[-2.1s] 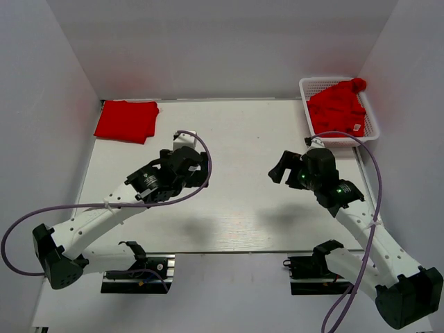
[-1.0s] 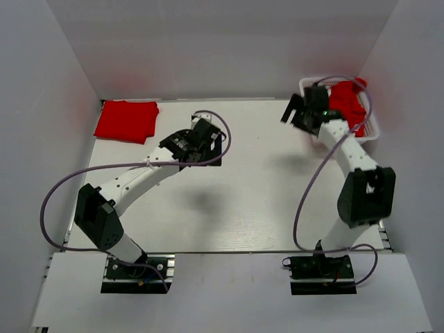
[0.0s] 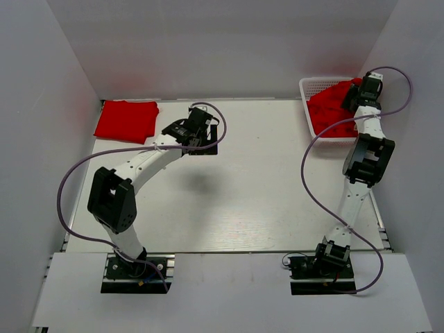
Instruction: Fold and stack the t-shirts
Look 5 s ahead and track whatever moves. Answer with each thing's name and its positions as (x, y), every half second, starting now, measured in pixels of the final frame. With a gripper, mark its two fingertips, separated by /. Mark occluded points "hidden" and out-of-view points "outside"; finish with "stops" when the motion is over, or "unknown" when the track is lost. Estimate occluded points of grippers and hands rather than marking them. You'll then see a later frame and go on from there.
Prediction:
red t-shirt: (336, 108) (336, 108) (341, 105) (349, 90) (309, 100) (240, 222) (236, 230) stops
robot's left gripper: (189, 151)/(211, 151) (190, 152)/(212, 152) (186, 153)/(209, 152) (182, 151)/(205, 150) (167, 150)/(193, 147) (153, 165)/(179, 161) (159, 175)/(184, 172) (161, 180)/(185, 178) (171, 201)/(194, 202) (174, 222)/(195, 223) (179, 230)/(191, 232)
robot's right gripper: (348, 105)/(362, 110) (352, 106)/(352, 106) (373, 67)/(373, 67) outside outside (236, 180)/(236, 180) (236, 194)/(248, 187) (248, 185)/(265, 178) (254, 195)/(272, 189) (271, 212)/(293, 212) (280, 216)/(302, 222)

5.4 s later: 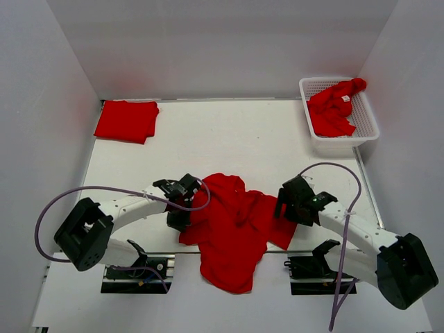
red t-shirt: (236, 230) (237, 209) (246, 148) (242, 97) (238, 154) (234, 171) (232, 166) (232, 166) (234, 168) (236, 170) (247, 170)
robot's left gripper: (183, 230)/(183, 230) (186, 183)/(186, 183) (161, 106)/(161, 106) (67, 60)/(67, 60) (86, 73)/(86, 73) (156, 118)/(164, 118) (160, 120)/(182, 121) (178, 139)/(198, 141) (176, 163)/(196, 163) (200, 197)/(220, 198) (242, 203)/(260, 209)
robot's right gripper: (277, 215)/(298, 220) (290, 201)/(290, 201) (329, 116)/(329, 116) (427, 64)/(427, 64) (408, 72)/(408, 72) (296, 121)/(305, 121) (275, 117)/(297, 116) (266, 188)/(286, 189) (263, 193)/(283, 196) (267, 156)/(286, 158) (260, 138)/(278, 137)

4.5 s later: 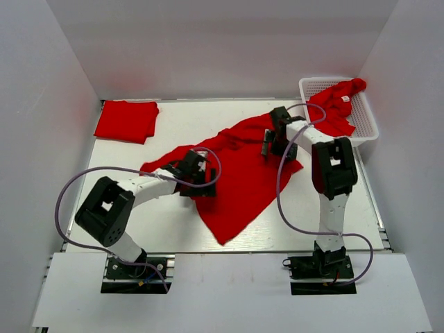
red t-shirt: (236, 170) (247, 170) (248, 170) (248, 170) (248, 170) (248, 170) (248, 170) (249, 169) (241, 146) (239, 127) (212, 144)
robot's left gripper: (196, 196)/(216, 196) (241, 204)/(259, 210) (204, 176)/(228, 180) (158, 216)/(182, 213) (164, 222)/(186, 217) (175, 224)/(182, 222) (184, 217)/(184, 217) (182, 214)/(182, 214) (179, 147)/(179, 147) (123, 69)/(123, 69) (0, 54)/(0, 54)
robot's right gripper: (267, 159)/(286, 162) (260, 138)/(278, 138) (263, 120)/(283, 118) (276, 174)/(298, 174) (277, 194)/(298, 194) (274, 205)/(295, 205) (273, 223)/(295, 221) (276, 226)/(278, 226) (287, 165)/(287, 165) (363, 92)/(363, 92) (393, 92)/(393, 92)

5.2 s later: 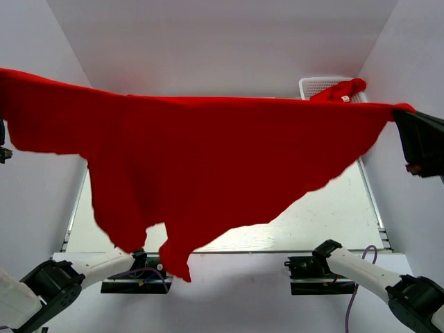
red t-shirt: (194, 156) (235, 190) (236, 188) (239, 177) (239, 174) (239, 173) (239, 173) (239, 173) (234, 170) (225, 165) (223, 163)
robot's left gripper: outside (148, 57)/(148, 57) (185, 115)/(185, 115) (194, 97)/(194, 97) (186, 103)/(189, 103) (179, 99)/(198, 101) (179, 115)/(199, 115) (177, 175)/(197, 174) (168, 169)/(188, 165) (161, 157)/(180, 154) (160, 148)/(181, 146)
robot's right gripper: (399, 102)/(399, 102) (325, 123)/(325, 123) (297, 129)/(297, 129) (291, 115)/(291, 115) (295, 109)/(298, 109) (272, 101)/(291, 101) (272, 139)/(292, 139) (280, 181)/(300, 184) (274, 185)/(293, 188) (258, 185)/(277, 187) (262, 167)/(283, 170)

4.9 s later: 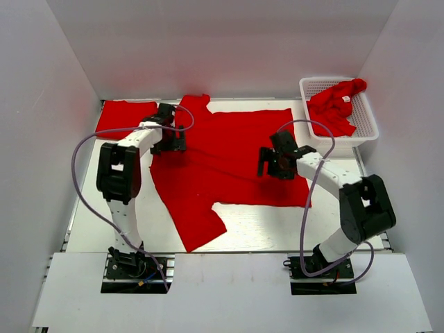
robot's left gripper: (161, 154)/(181, 152) (174, 190)/(196, 190) (180, 247)/(204, 249) (175, 247)/(199, 246) (182, 245)/(196, 244) (190, 244)/(190, 244) (188, 245)/(188, 245) (187, 245)/(187, 245) (185, 245)/(185, 245) (187, 249)/(187, 249) (199, 209)/(199, 209)
robot's right gripper: (259, 175)/(279, 177) (283, 176)/(304, 183) (298, 188)/(320, 197) (301, 190)/(323, 198) (303, 190)/(325, 199) (307, 196)/(328, 206) (298, 198)/(319, 207) (300, 201)/(313, 207) (306, 200)/(306, 200) (305, 214)/(305, 214) (309, 208)/(309, 208)

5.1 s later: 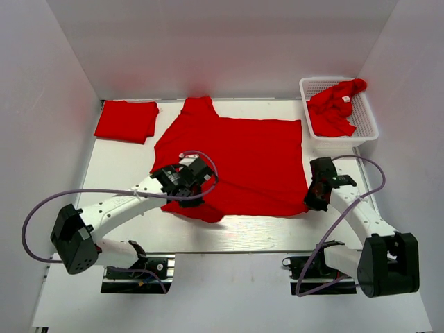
red t-shirt: (226, 164) (228, 158) (228, 151) (228, 148) (227, 147) (227, 147) (227, 147) (227, 148) (225, 160) (224, 182) (224, 182)
robot's left gripper: (196, 204)/(196, 204) (185, 162)/(185, 162) (178, 143)/(178, 143) (175, 133)/(175, 133) (175, 130)/(175, 130) (165, 128)/(186, 126) (159, 140)/(180, 138) (168, 173)/(188, 169) (159, 195)/(179, 188) (144, 219)/(166, 206) (153, 182)/(174, 174)
robot's right gripper: (310, 207)/(310, 207) (311, 196)/(311, 196) (312, 182)/(312, 182) (311, 172)/(311, 172) (309, 167)/(309, 167) (301, 163)/(312, 165) (287, 162)/(309, 165) (277, 169)/(297, 172) (282, 180)/(301, 185) (285, 203)/(306, 209) (283, 184)/(304, 189)

